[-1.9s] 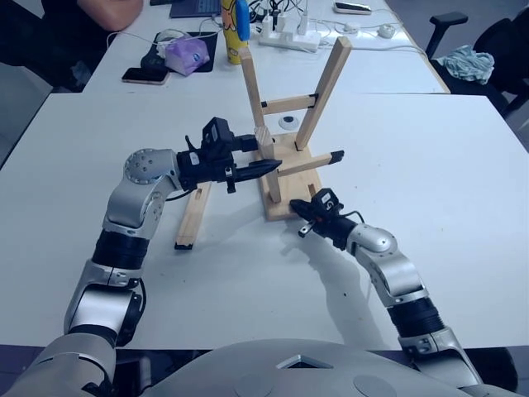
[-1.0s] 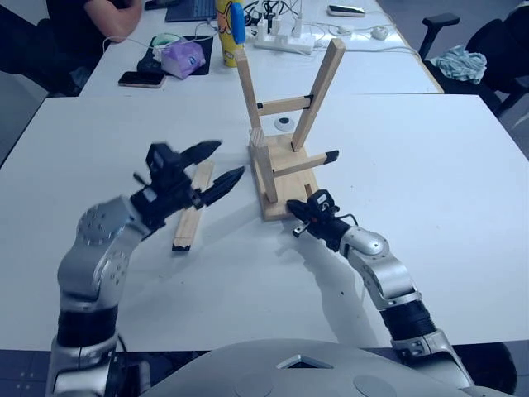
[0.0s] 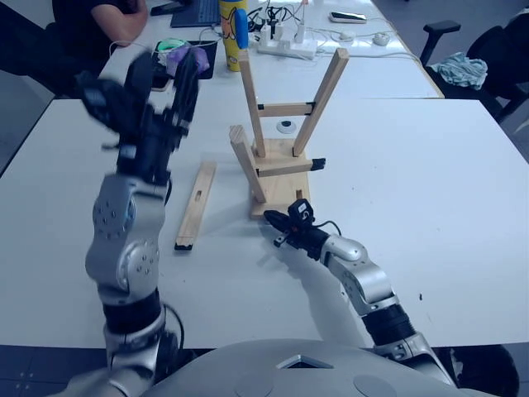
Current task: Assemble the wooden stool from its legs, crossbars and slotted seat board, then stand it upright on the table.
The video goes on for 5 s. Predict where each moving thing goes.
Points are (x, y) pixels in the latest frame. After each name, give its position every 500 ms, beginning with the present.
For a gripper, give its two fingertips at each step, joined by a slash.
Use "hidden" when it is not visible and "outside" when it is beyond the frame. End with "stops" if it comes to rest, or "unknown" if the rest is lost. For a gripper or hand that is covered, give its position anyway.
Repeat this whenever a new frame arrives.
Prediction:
slotted wooden leg: (197, 205) (195, 206) (195, 206) (197, 204) (198, 203) (200, 201) (181, 193) (162, 185) (188, 102) (244, 102) (301, 177)
left gripper: (149, 50)/(193, 48) (231, 0)/(279, 0) (231, 70)/(267, 77) (216, 115)/(249, 120) (201, 159)/(232, 164) (186, 203)/(214, 208) (170, 200)/(192, 204) (154, 197)/(169, 201) (183, 94)/(203, 113) (225, 95)/(244, 122) (258, 189)/(271, 213)
right gripper: (264, 214)/(266, 211) (259, 211)/(261, 208) (257, 211)/(260, 208) (258, 212)/(260, 208) (258, 213)/(261, 209) (259, 213)/(261, 210) (256, 215)/(259, 212) (253, 217)/(256, 213) (286, 142)/(290, 139) (308, 129)/(306, 118) (312, 177)/(300, 155)

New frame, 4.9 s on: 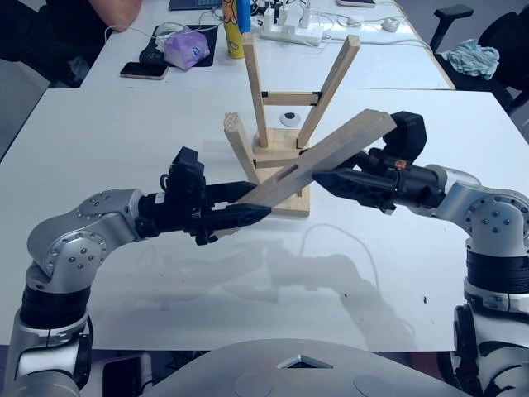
wooden stool frame: (282, 136) (282, 136) (282, 136) (282, 136) (282, 136) (282, 136) (282, 136) (282, 136) (276, 140) (270, 142) (270, 143)
slotted wooden leg: (303, 174) (297, 190) (294, 200) (293, 202) (309, 199) (368, 188) (383, 168) (382, 160) (378, 160) (344, 171) (339, 161)
left gripper: (258, 186)/(272, 210) (257, 199)/(270, 223) (256, 207)/(268, 231) (256, 206)/(267, 231) (258, 197)/(270, 225) (258, 204)/(275, 236) (277, 194)/(294, 223) (280, 195)/(295, 213) (272, 200)/(283, 215) (267, 205)/(273, 218) (268, 205)/(273, 218)
right gripper: (312, 175)/(300, 153) (314, 184)/(301, 163) (313, 187)/(303, 171) (311, 187)/(305, 174) (323, 185)/(321, 173) (379, 178)/(380, 168) (393, 159)/(397, 150) (392, 151)/(397, 142) (388, 150)/(391, 140) (351, 165)/(353, 151) (342, 156)/(345, 140)

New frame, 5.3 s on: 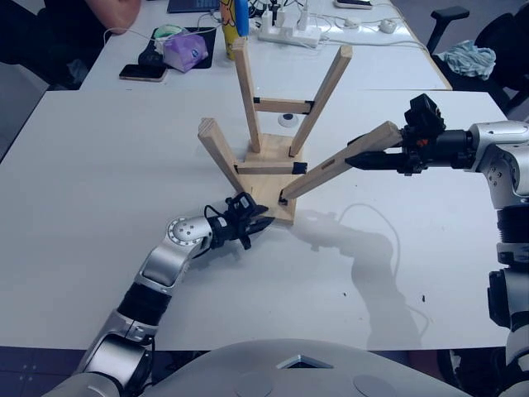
wooden stool frame: (269, 142) (269, 142) (269, 142) (269, 142) (268, 143) (266, 143) (262, 144) (258, 144) (253, 144) (247, 145) (242, 145)
slotted wooden leg: (341, 163) (341, 162) (341, 160) (337, 167) (328, 165) (318, 162) (310, 163) (303, 163) (297, 163) (292, 164) (286, 166)
left gripper: (269, 208)/(275, 218) (269, 201)/(276, 209) (269, 201)/(276, 209) (269, 201)/(276, 209) (268, 200)/(275, 208) (267, 200)/(275, 207) (266, 199)/(274, 207) (266, 199)/(273, 207) (262, 184)/(269, 191) (255, 160)/(262, 164) (249, 135)/(256, 137)
right gripper: (345, 160)/(348, 143) (345, 159)/(347, 142) (345, 158)/(348, 141) (341, 167)/(341, 148) (327, 166)/(329, 146) (313, 164)/(316, 145) (303, 166)/(305, 146) (294, 163)/(298, 144) (287, 162)/(292, 142) (281, 164)/(286, 144) (275, 167)/(280, 146)

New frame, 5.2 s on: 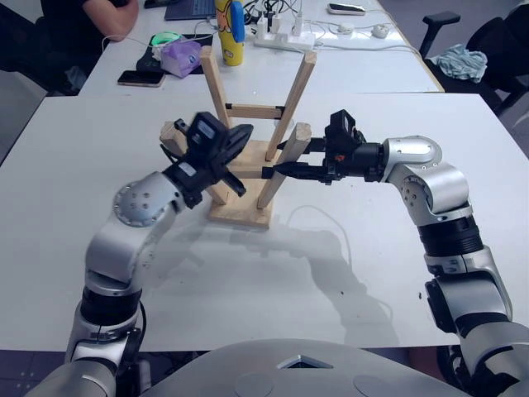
wooden stool frame: (240, 146) (240, 146) (239, 146) (237, 146) (225, 147) (226, 145) (229, 139) (228, 134) (226, 129) (236, 128) (255, 130)
slotted wooden leg: (284, 166) (284, 166) (283, 166) (281, 166) (270, 167) (270, 167) (271, 162) (267, 156) (263, 149) (276, 147) (299, 148)
left gripper: (246, 125)/(253, 126) (232, 128)/(240, 132) (152, 17)/(162, 17) (140, 90)/(144, 90) (88, 118)/(93, 118) (122, 133)/(126, 134) (165, 144)/(169, 146) (177, 159)/(181, 161) (189, 174)/(194, 176) (203, 182)/(208, 184) (218, 186)/(223, 189)
right gripper: (273, 168)/(278, 146) (272, 168)/(277, 146) (271, 168)/(275, 146) (269, 168)/(273, 147) (258, 170)/(262, 148) (259, 170)/(263, 148) (267, 174)/(272, 156) (273, 180)/(279, 168) (279, 187)/(287, 181) (285, 193)/(292, 190) (290, 199)/(294, 196)

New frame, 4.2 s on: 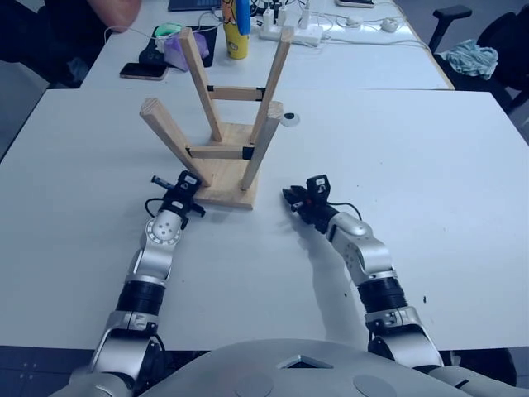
wooden stool frame: (226, 127) (244, 129) (262, 131) (260, 133) (253, 135) (252, 136) (247, 138) (247, 139) (251, 138) (251, 133) (266, 130)
slotted wooden leg: (262, 146) (285, 147) (308, 148) (305, 151) (296, 155) (295, 156) (290, 158) (289, 159) (292, 158) (292, 155) (311, 149)
left gripper: (193, 179)/(198, 182) (209, 184)/(214, 186) (224, 188)/(229, 190) (235, 192)/(240, 194) (244, 196)/(250, 198) (247, 196)/(253, 198) (245, 196)/(251, 198) (245, 196)/(250, 197) (246, 195)/(252, 197) (191, 193)/(195, 194) (217, 198)/(221, 200)
right gripper: (282, 189)/(290, 186) (287, 195)/(293, 193) (292, 201)/(295, 199) (289, 202)/(292, 200) (284, 202)/(287, 199) outside (256, 70)/(260, 66) (254, 77)/(258, 73) (263, 70)/(267, 67) (319, 151)/(323, 139) (310, 191)/(312, 180)

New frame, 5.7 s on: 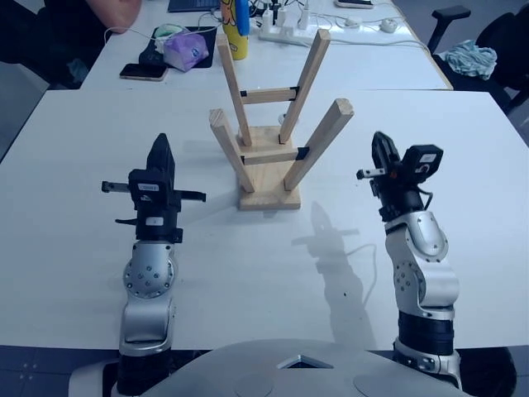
wooden stool frame: (273, 128) (274, 128) (254, 128) (258, 126) (270, 125) (270, 122) (270, 117) (262, 124) (249, 148) stops
slotted wooden leg: (319, 146) (320, 146) (292, 149) (298, 146) (314, 141) (312, 140) (310, 138) (287, 147) (230, 178) stops
left gripper: (161, 133)/(165, 133) (163, 128)/(167, 128) (158, 132)/(162, 132) (183, 133)/(187, 134) (193, 124)/(197, 124) (180, 122)/(184, 122) (212, 161)/(216, 163) (226, 187)/(230, 190) (211, 183)/(216, 185) (198, 189)/(203, 191) (189, 205)/(193, 208)
right gripper: (375, 133)/(380, 131) (382, 105)/(387, 103) (355, 129)/(360, 128) (331, 142)/(337, 140) (339, 131)/(345, 128) (350, 124)/(355, 123) (313, 145)/(318, 142) (280, 153)/(284, 148) (262, 187)/(264, 183) (330, 185)/(334, 182) (316, 170)/(319, 166)

